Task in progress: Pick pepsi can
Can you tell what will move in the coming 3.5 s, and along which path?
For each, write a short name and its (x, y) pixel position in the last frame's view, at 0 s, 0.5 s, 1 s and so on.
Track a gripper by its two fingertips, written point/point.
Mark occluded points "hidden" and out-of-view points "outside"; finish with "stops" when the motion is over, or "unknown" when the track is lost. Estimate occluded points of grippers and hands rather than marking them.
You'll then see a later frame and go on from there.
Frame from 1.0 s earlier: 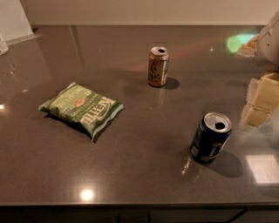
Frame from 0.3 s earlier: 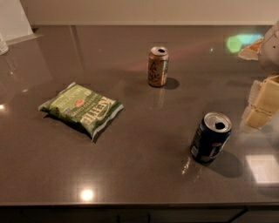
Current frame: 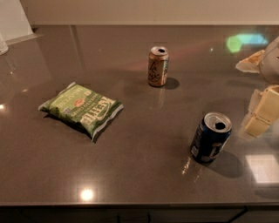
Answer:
blue Pepsi can: (211, 138) (211, 138) (211, 138) (210, 138) (210, 138) (208, 127) (208, 100) (208, 80)
robot gripper: (236, 66)/(242, 137) (233, 81)/(242, 155) (226, 92)/(235, 169) (217, 102)/(222, 170) (207, 115)/(204, 152) (204, 106)/(201, 135) (207, 77)/(200, 105) (209, 56)/(200, 84)

